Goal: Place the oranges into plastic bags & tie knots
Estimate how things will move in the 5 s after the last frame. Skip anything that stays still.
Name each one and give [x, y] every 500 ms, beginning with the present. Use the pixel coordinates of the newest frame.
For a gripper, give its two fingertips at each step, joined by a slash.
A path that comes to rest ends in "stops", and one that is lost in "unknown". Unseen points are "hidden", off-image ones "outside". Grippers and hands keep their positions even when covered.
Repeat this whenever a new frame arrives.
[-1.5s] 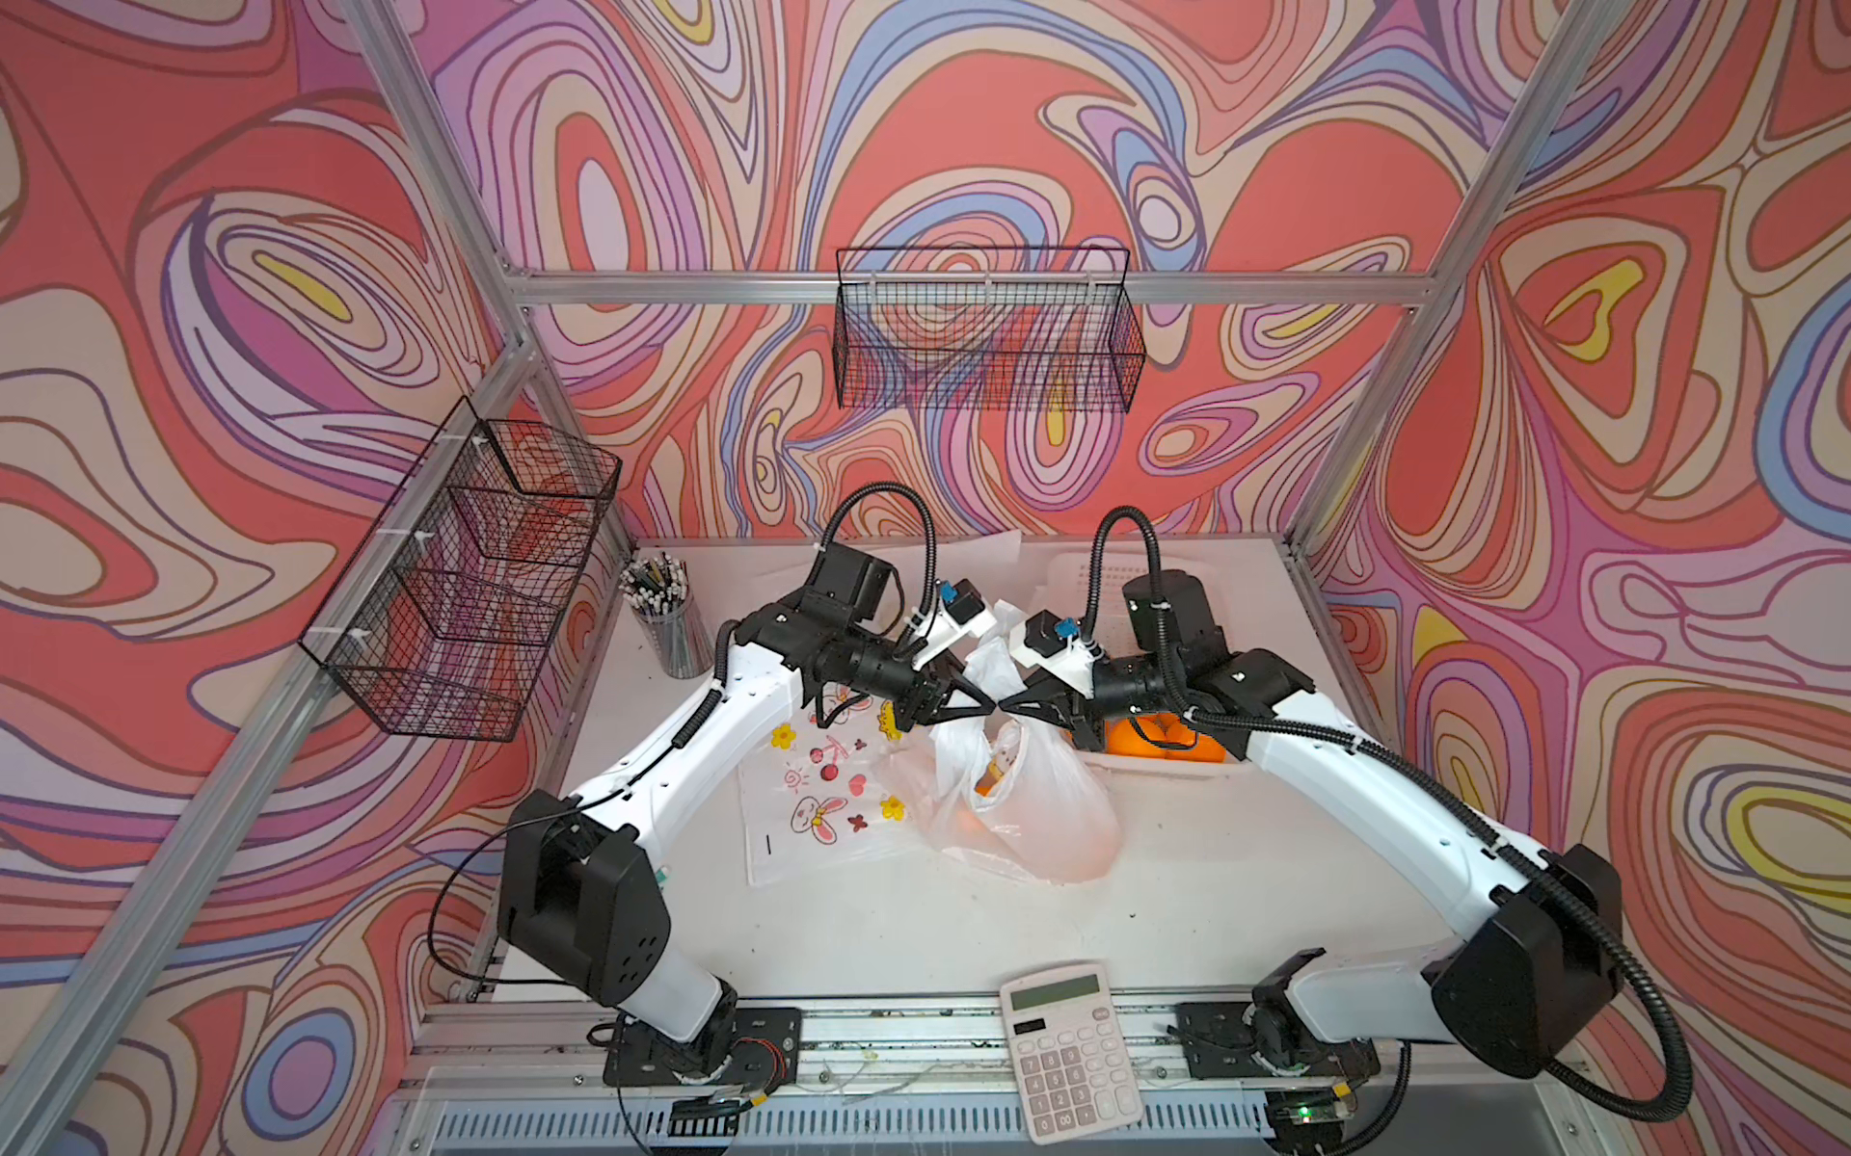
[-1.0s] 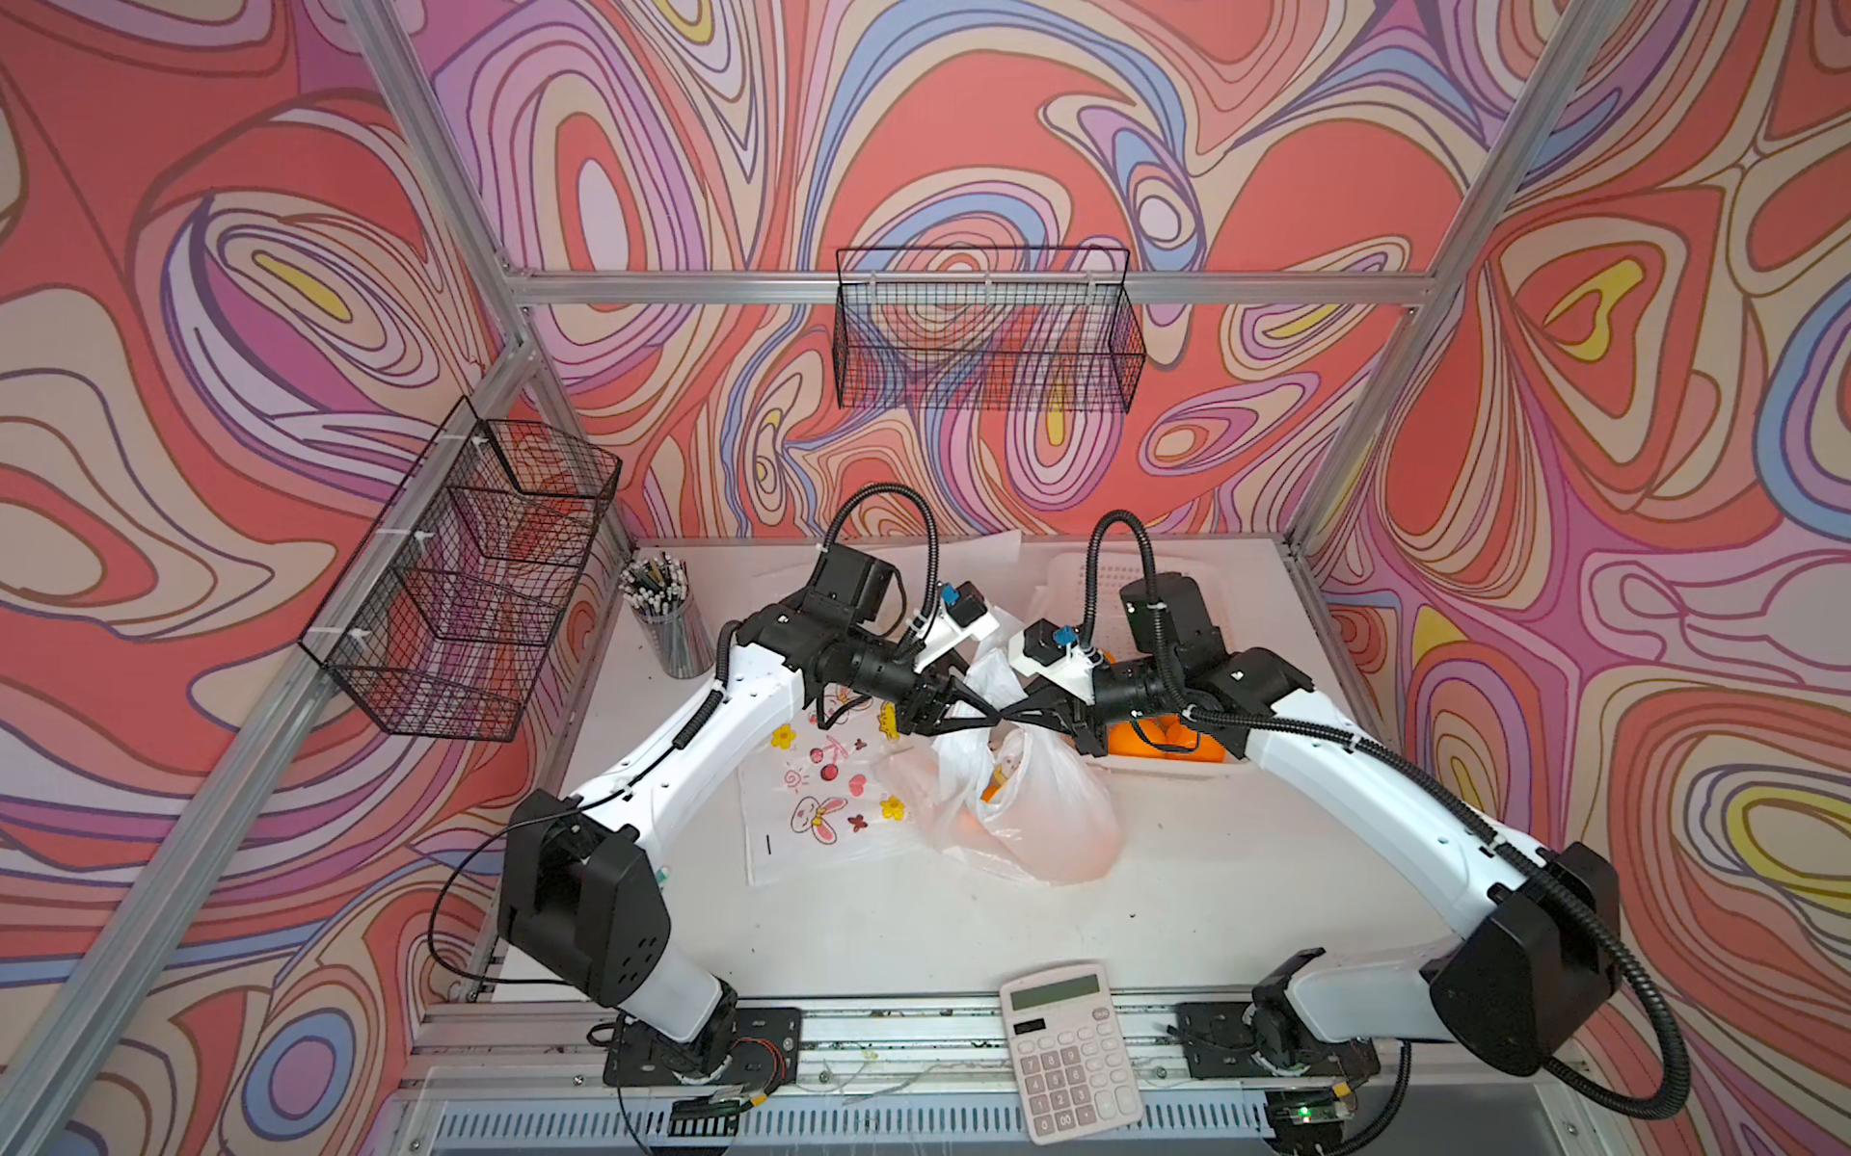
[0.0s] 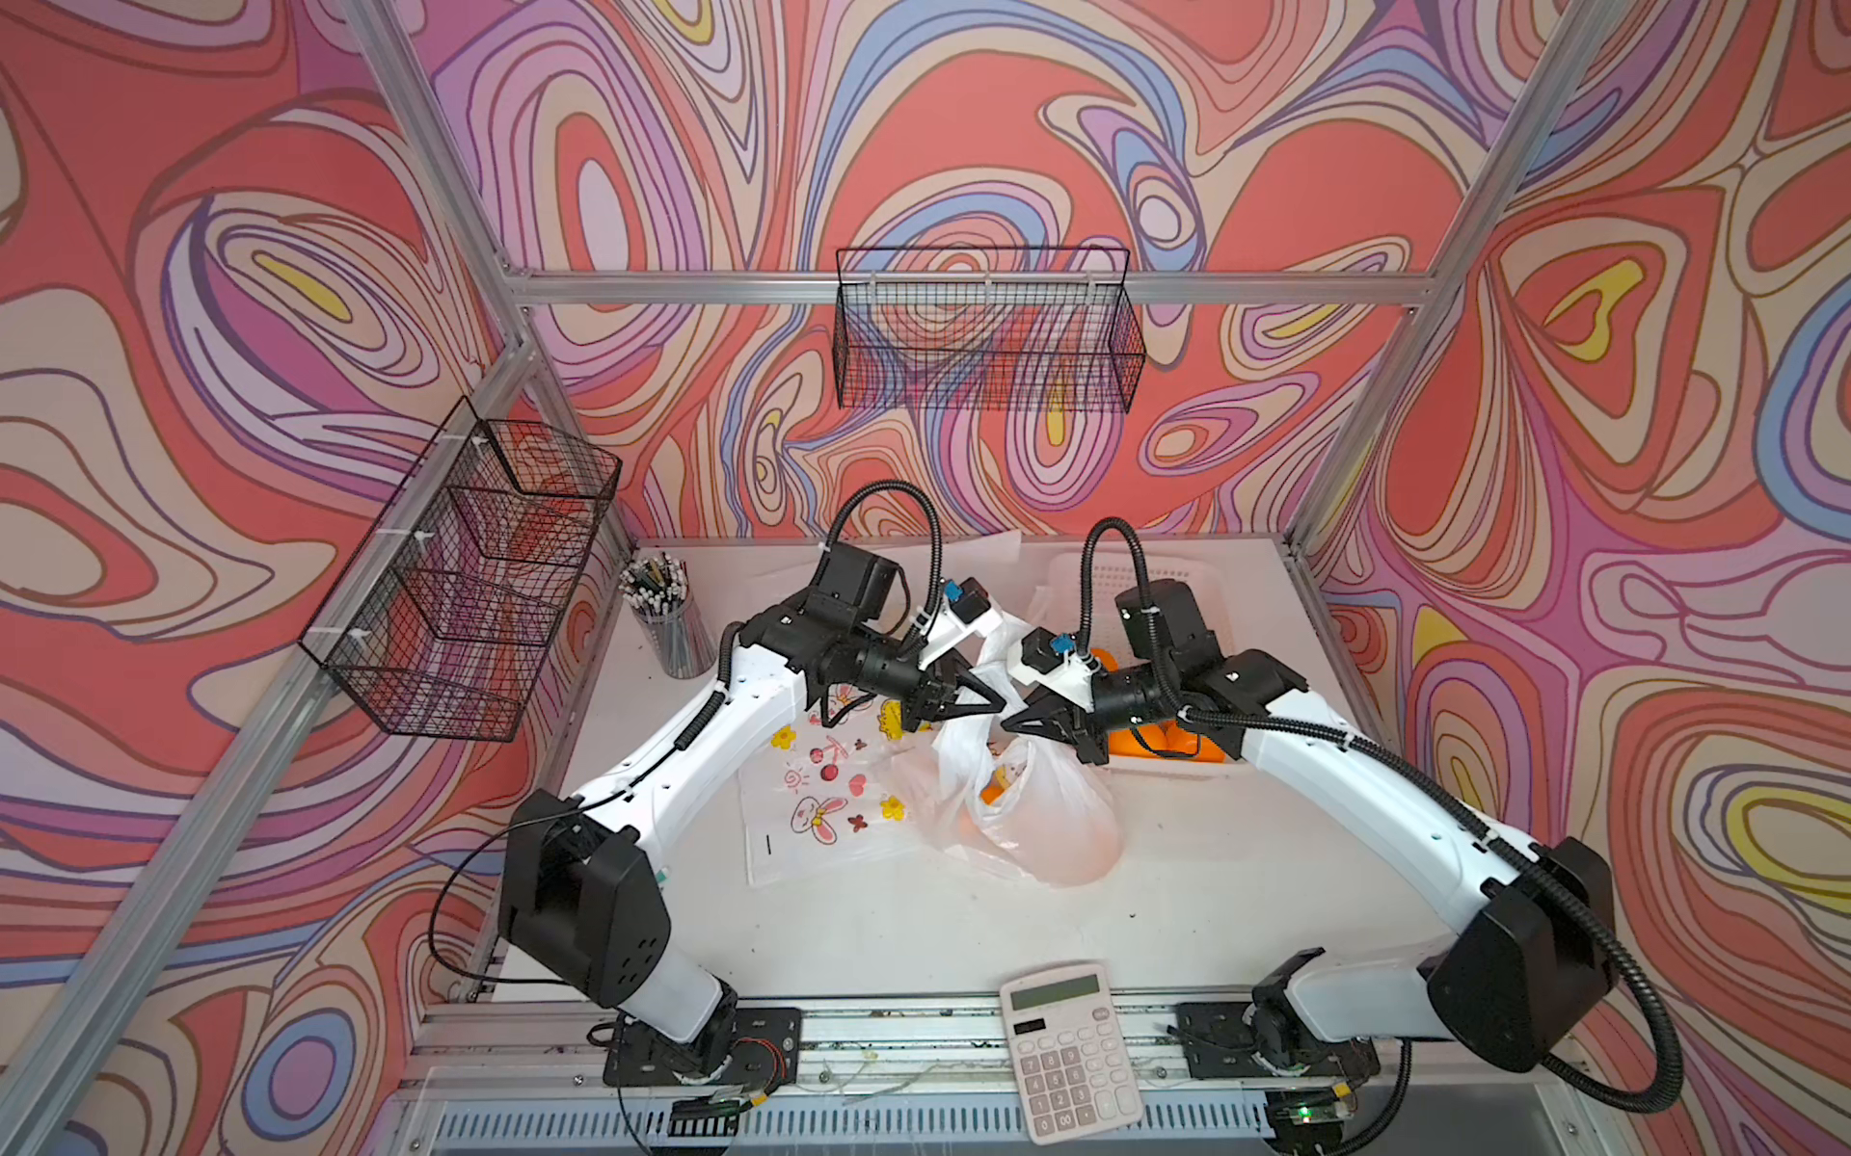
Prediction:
robot's left gripper: [1002, 705]/[1002, 706] [1003, 701]/[1003, 702] [1004, 702]/[1004, 703] [1001, 707]/[1002, 708] [1000, 706]/[1002, 716] [1002, 709]/[1002, 710] [991, 707]/[992, 708] [971, 707]/[971, 707] [939, 698]/[939, 699] [960, 710]/[961, 717] [969, 707]/[973, 732]
robot's right gripper: [1003, 726]/[1003, 726] [1049, 681]/[1061, 639] [1006, 639]/[1012, 614] [997, 636]/[997, 636] [1012, 625]/[1012, 625] [1027, 621]/[1028, 619] [1063, 716]/[1079, 657] [1024, 706]/[1024, 699] [1012, 709]/[1012, 709] [994, 723]/[994, 723] [987, 727]/[987, 727]

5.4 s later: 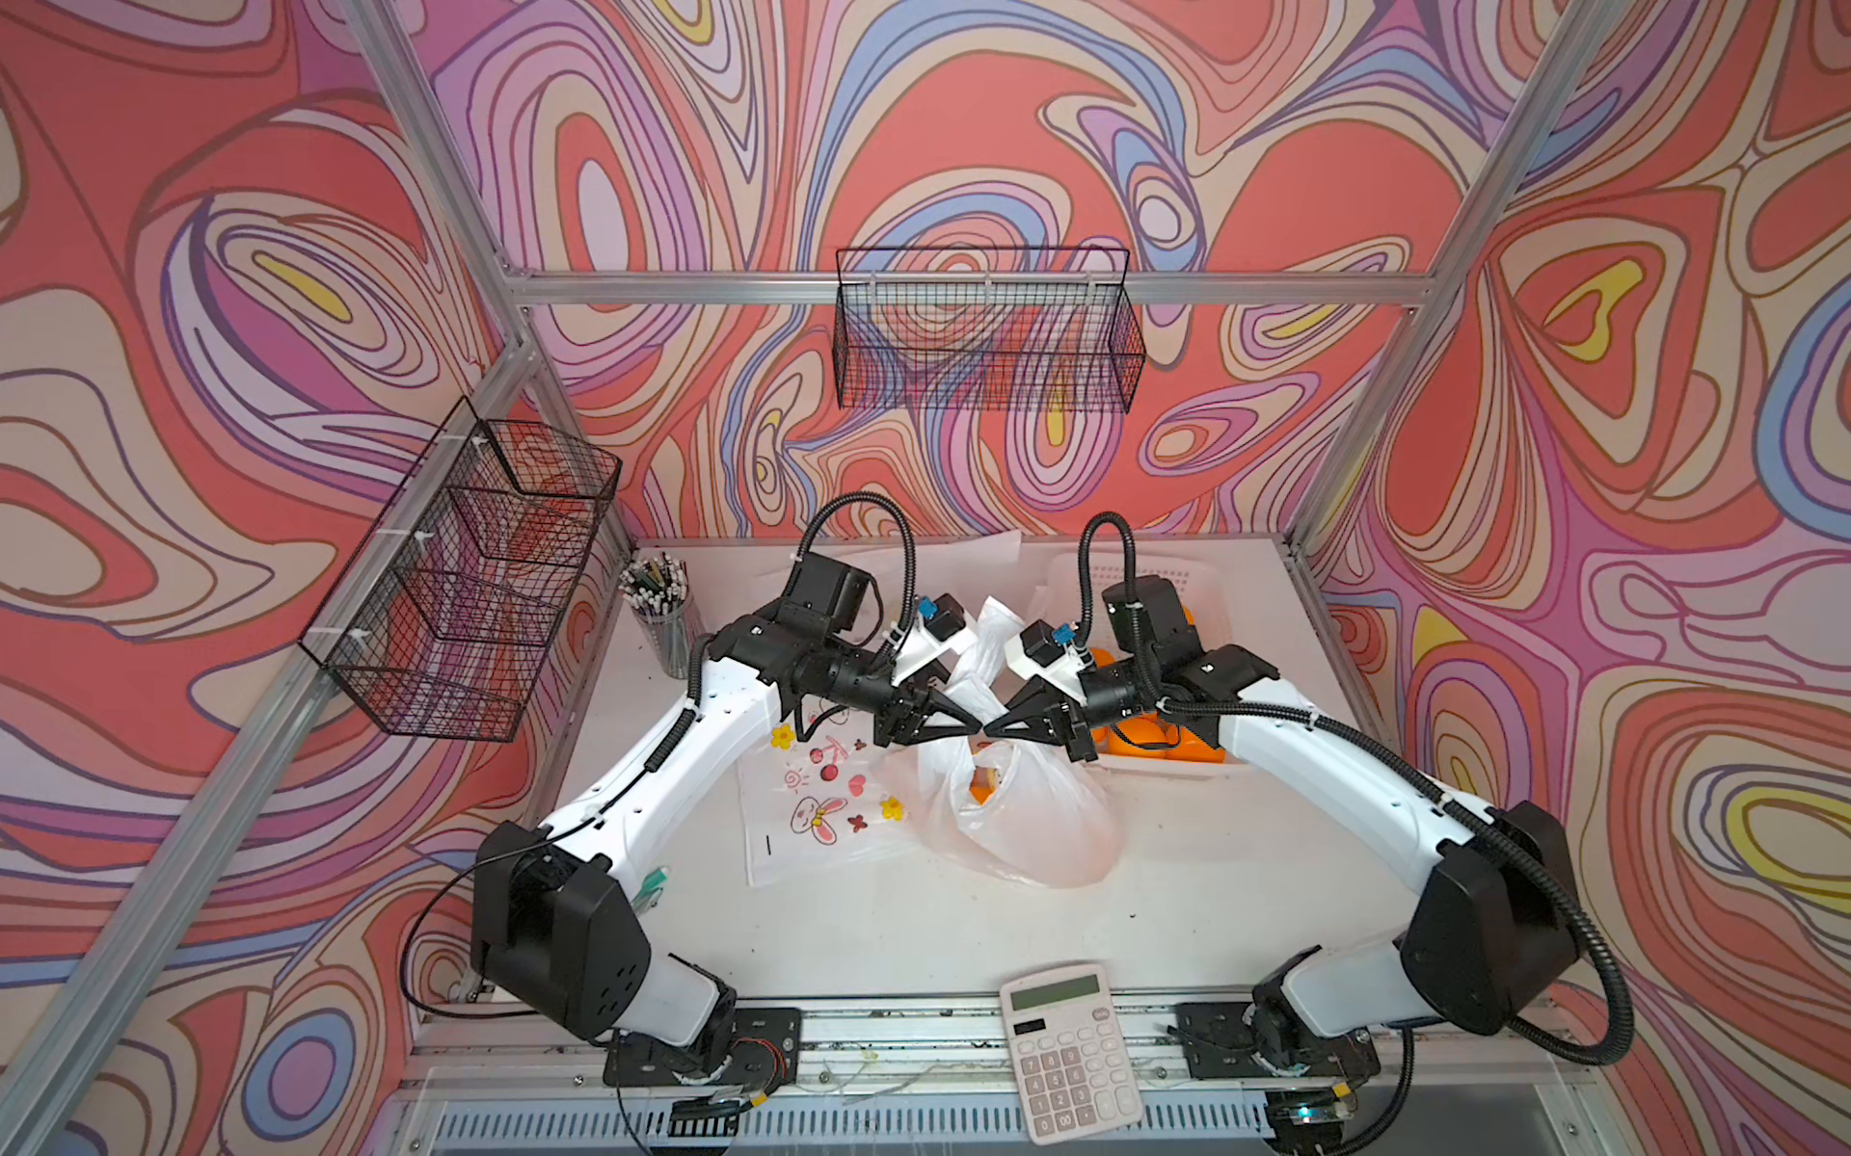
robot's left gripper: [976, 707]/[979, 729] [979, 711]/[979, 712] [980, 709]/[980, 709] [980, 705]/[980, 706] [977, 701]/[978, 702] [973, 695]/[973, 696] [969, 695]/[969, 696] [966, 690]/[966, 691] [959, 688]/[960, 689] [962, 684]/[967, 704] [979, 692]/[979, 693]
robot's right gripper: [986, 731]/[986, 731] [1012, 719]/[1011, 685] [993, 652]/[996, 613] [1020, 658]/[1020, 658] [1037, 683]/[1036, 683] [1008, 618]/[1014, 588] [982, 718]/[979, 675] [964, 733]/[964, 695] [967, 706]/[967, 706] [983, 679]/[983, 679] [983, 687]/[984, 685]

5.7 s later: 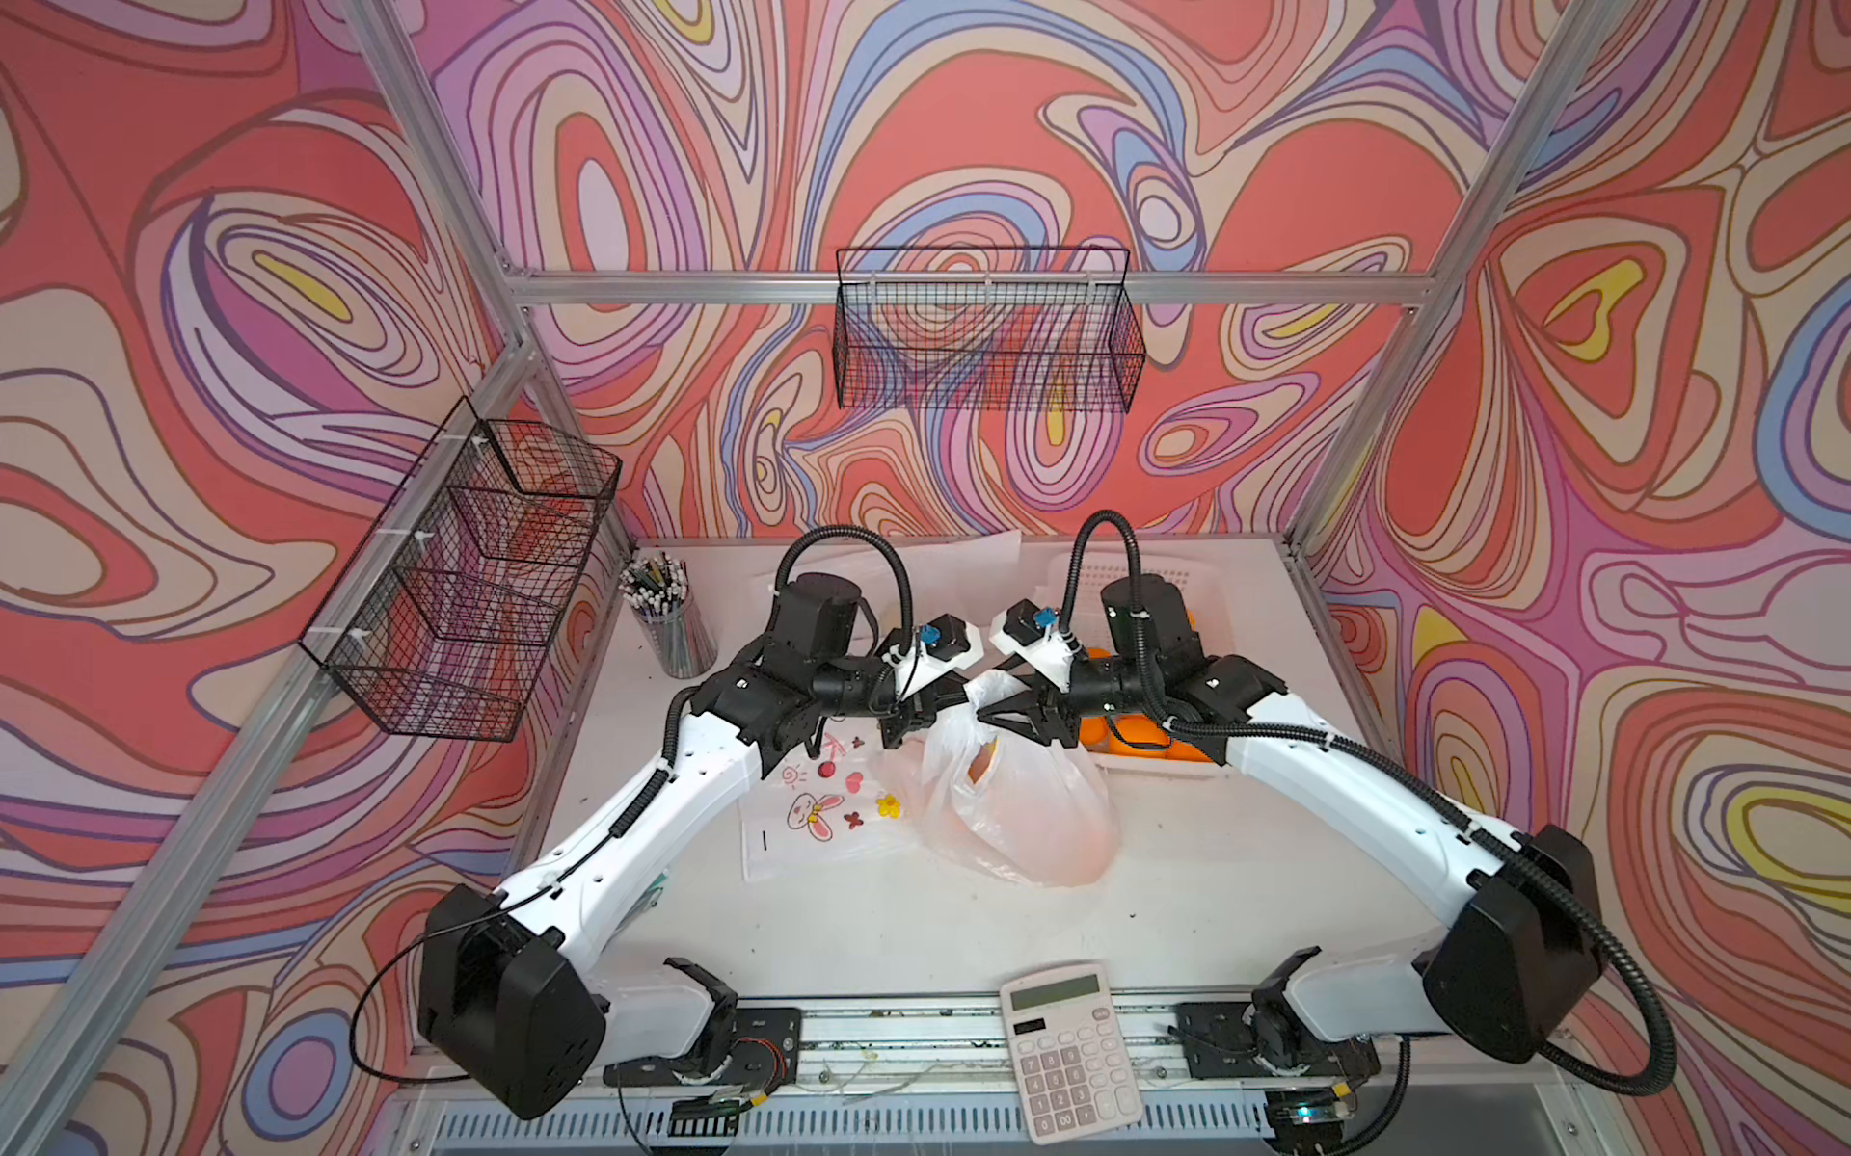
robot's left gripper: [980, 693]/[980, 693] [973, 698]/[973, 699] [980, 690]/[980, 691] [971, 687]/[978, 700] [866, 665]/[895, 683] [929, 670]/[950, 692] [956, 684]/[977, 709] [901, 662]/[924, 676] [963, 661]/[966, 655] [953, 661]/[958, 657] [958, 678]/[964, 673]
robot's right gripper: [977, 716]/[986, 682] [980, 677]/[980, 677] [960, 656]/[960, 656] stops

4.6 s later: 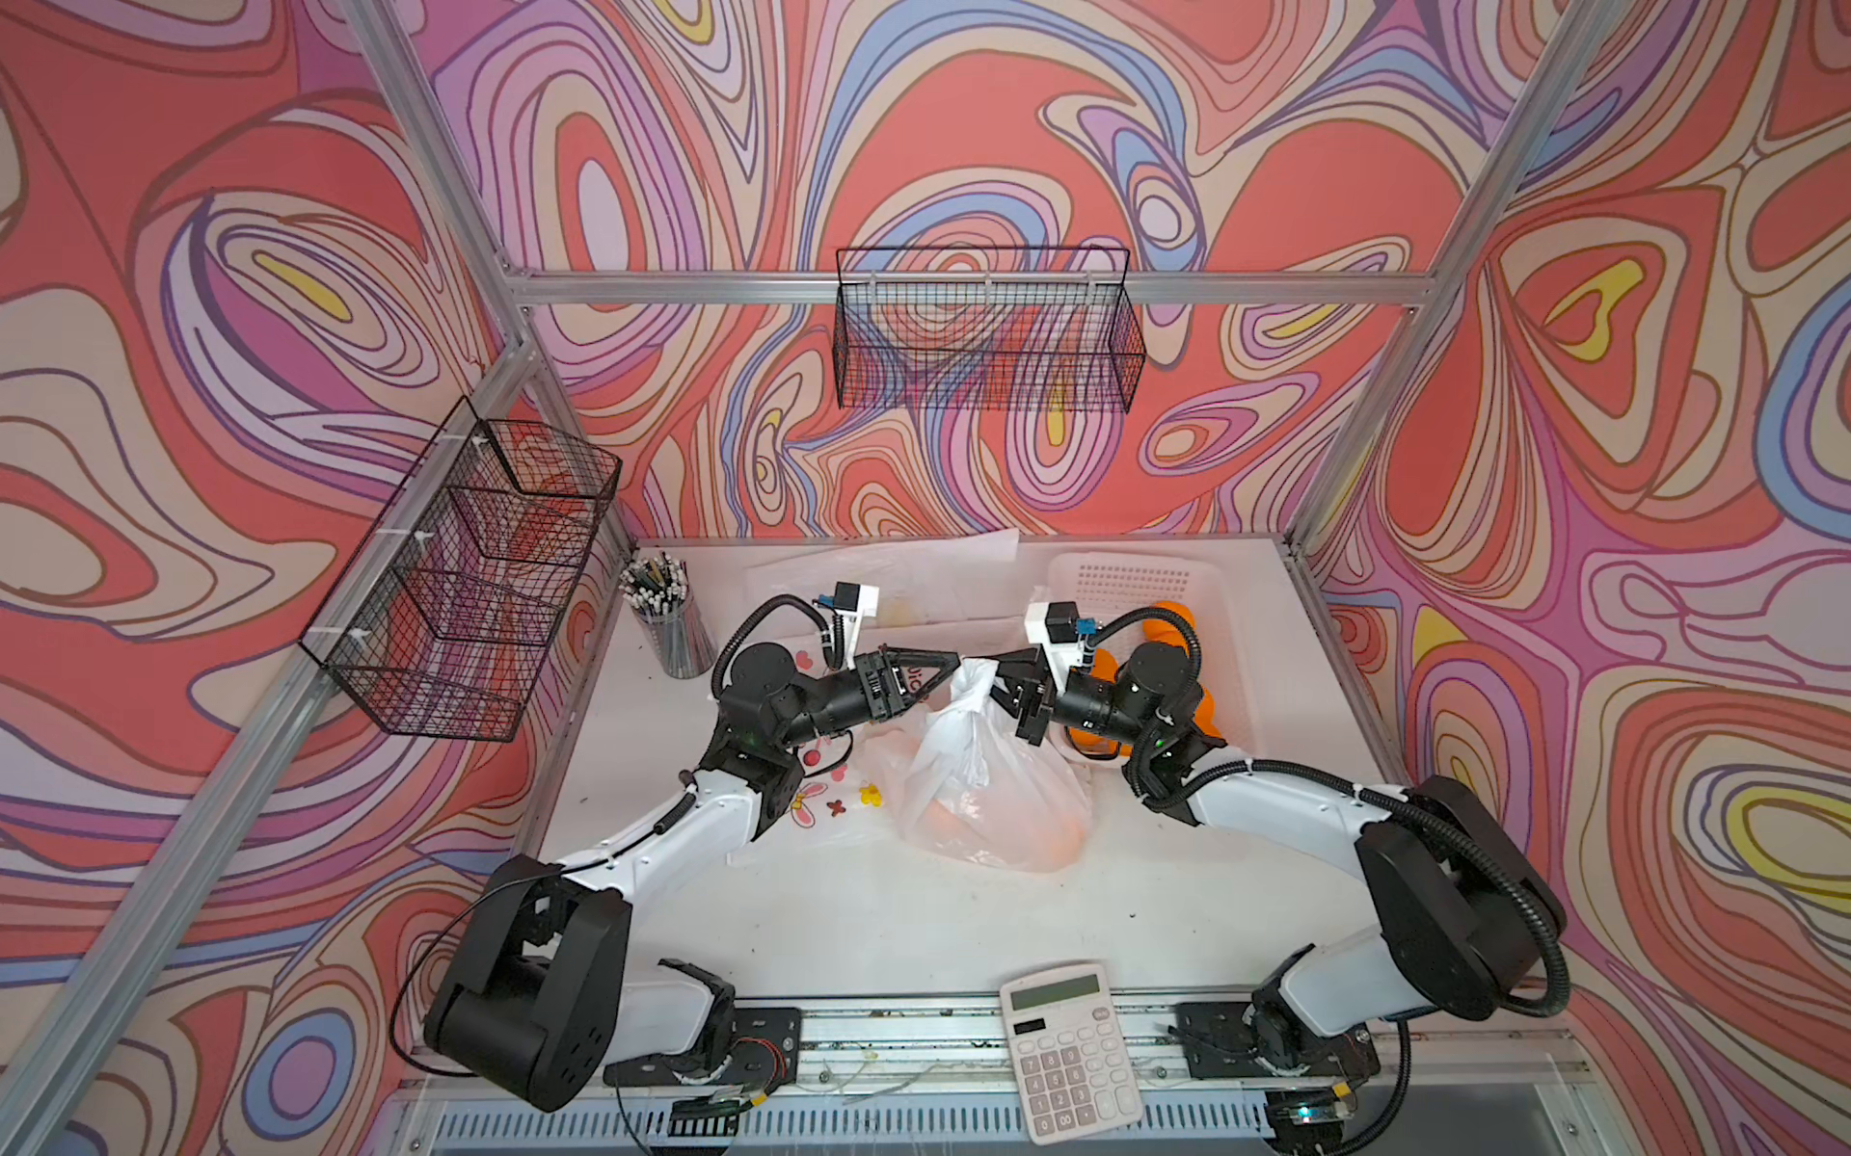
robot's left gripper: [953, 667]/[958, 662] [959, 678]/[964, 674] [963, 676]/[963, 676] [959, 673]/[959, 673] [952, 676]/[953, 675] [952, 677]/[952, 677] [952, 677]/[952, 677] [946, 678]/[946, 678] [907, 653]/[908, 653] [902, 672]/[903, 672] [905, 673]/[906, 673]
robot's right gripper: [962, 666]/[962, 666] [963, 665]/[963, 665] [963, 665]/[963, 665] [1003, 676]/[1022, 650] [994, 757]/[1011, 732] [967, 727]/[988, 703] [960, 721]/[980, 699] [977, 710]/[977, 710] [1034, 724]/[1034, 724] [989, 765]/[1010, 742] [939, 741]/[963, 704]

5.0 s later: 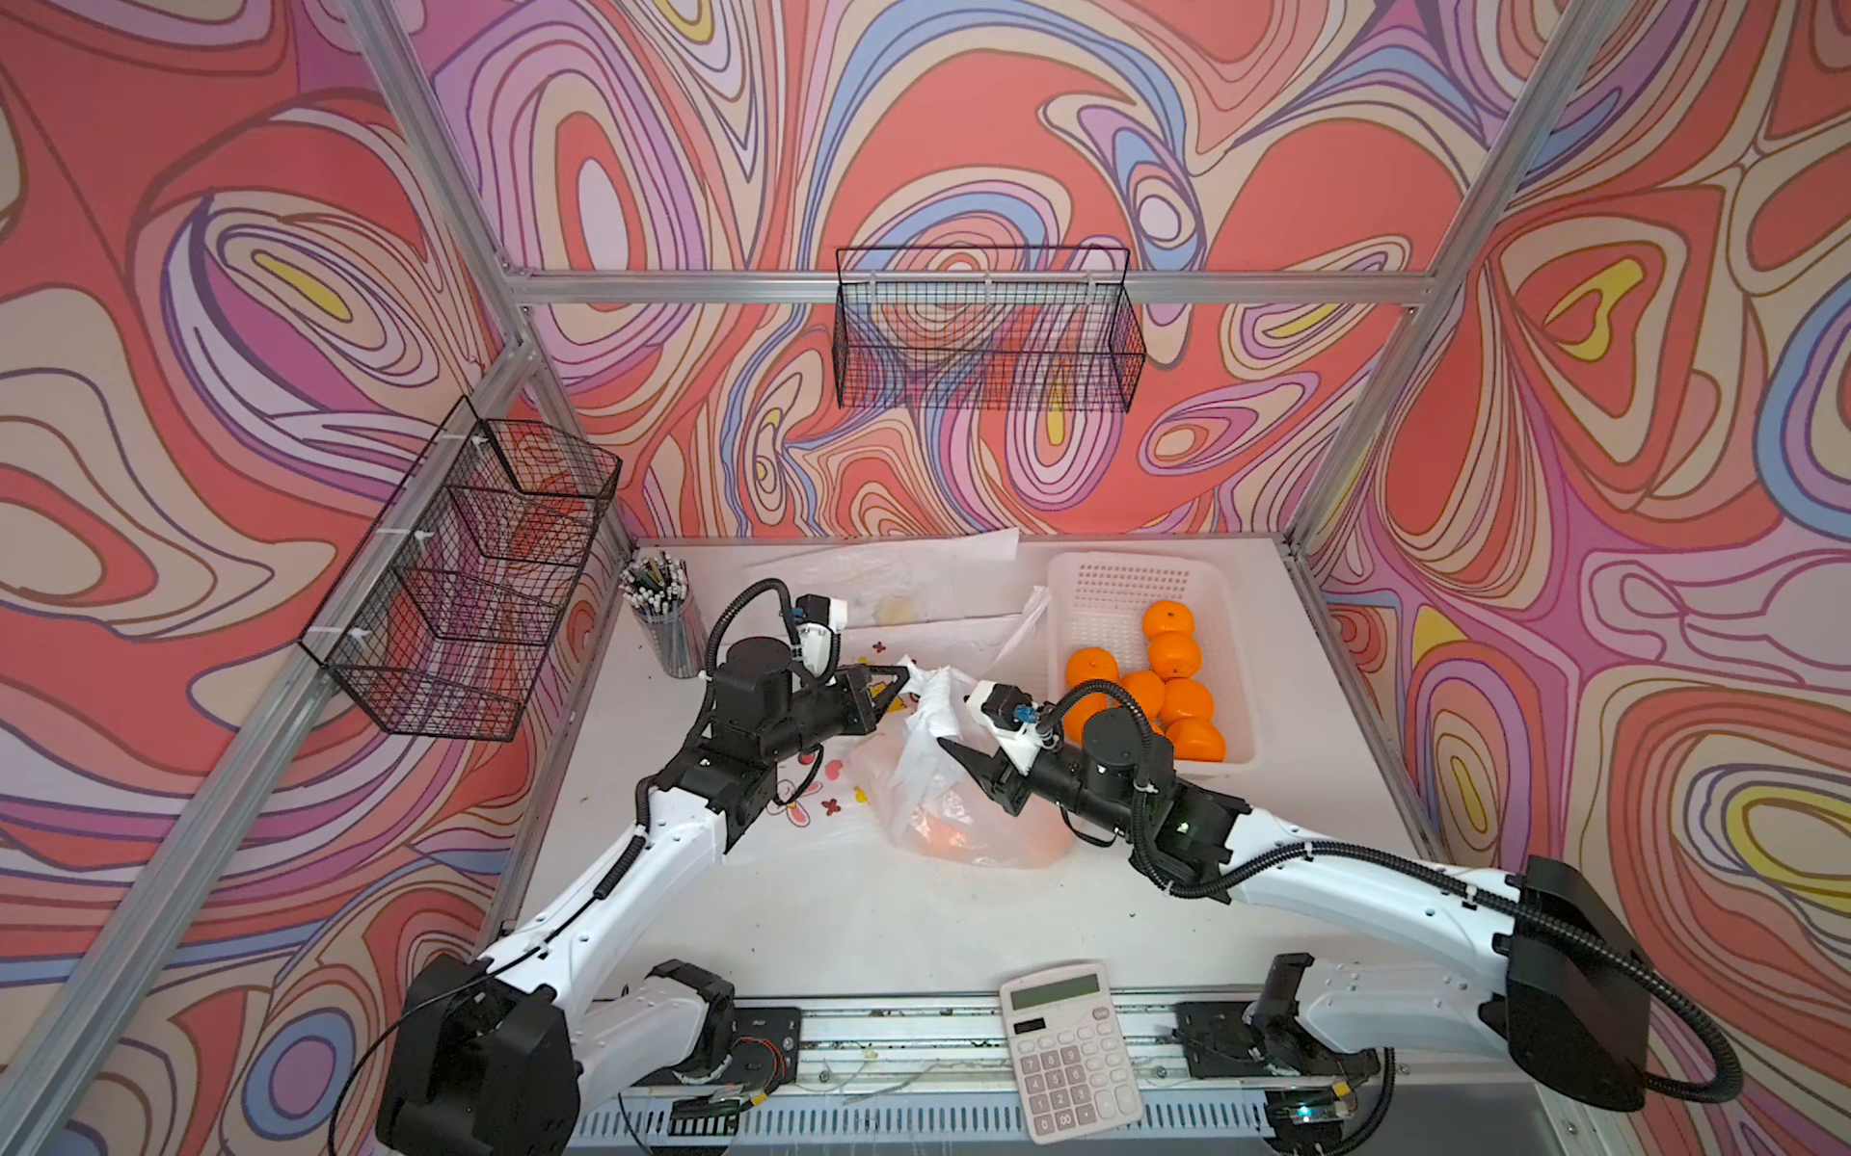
printed plastic bag with oranges: [969, 780] [963, 777] [937, 717] [885, 708] [957, 746] [949, 766] [918, 775] [888, 784] [932, 777] [995, 767] [1047, 777]
robot's left gripper: [905, 673]/[906, 673] [895, 671]/[895, 671] [876, 583]/[877, 584] [857, 574]/[858, 574] [864, 651]/[865, 651] [840, 696]/[841, 696] [848, 658]/[849, 658] [847, 669]/[848, 669] [842, 672]/[842, 673] [853, 678]/[854, 679] [945, 719]/[946, 720]
robot's right gripper: [939, 741]/[963, 704] [959, 711]/[959, 711] [986, 643]/[986, 643] [994, 609]/[994, 609] [1081, 658]/[1081, 658] [1131, 700]/[1131, 700] [1155, 657]/[1158, 657] [1009, 745]/[1045, 706] [949, 748]/[965, 700] [996, 688]/[996, 688] [1101, 679]/[1101, 679]

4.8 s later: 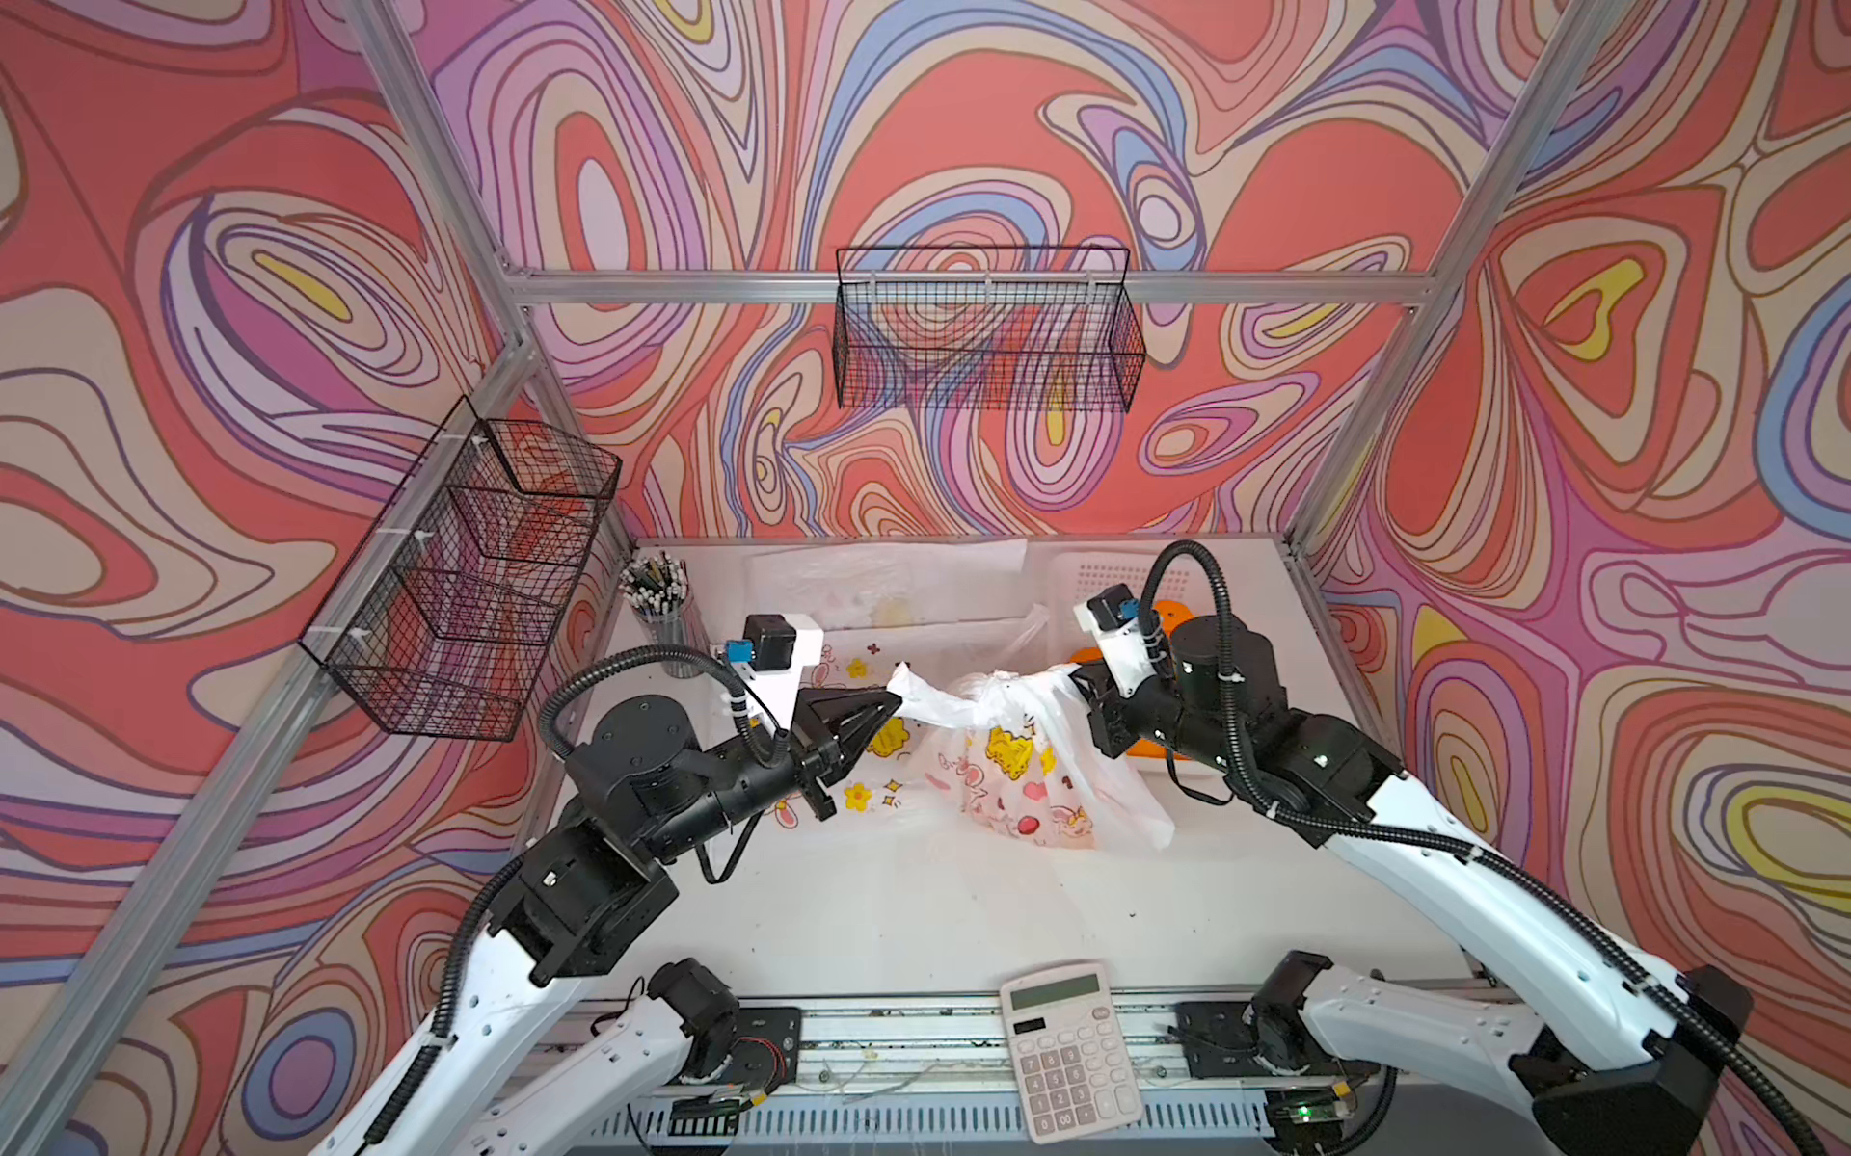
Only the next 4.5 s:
printed plastic bag with oranges: [1032, 760] [1070, 801] [1092, 816] stops
empty printed plastic bag: [847, 731] [847, 731] [847, 731] [847, 731] [847, 731] [847, 731] [847, 731] [847, 731] [843, 729] [831, 671]
robot's left gripper: [899, 693]/[899, 694] [1004, 776]/[1004, 777] [982, 783]/[997, 796] [854, 634]/[917, 650] [903, 714]/[958, 717] [929, 705]/[971, 707] [930, 713]/[958, 714] [936, 718]/[950, 719] [911, 699]/[912, 699] [838, 622]/[838, 622]
robot's right gripper: [1064, 673]/[1064, 673] [1135, 710]/[1135, 710] [1143, 736]/[1175, 733] [1145, 649]/[1227, 645] [1058, 638]/[1130, 629] [1079, 644]/[1149, 640] [1089, 651]/[1159, 648] [1092, 649]/[1162, 646] [1107, 644]/[1177, 643] [1123, 636]/[1188, 642]

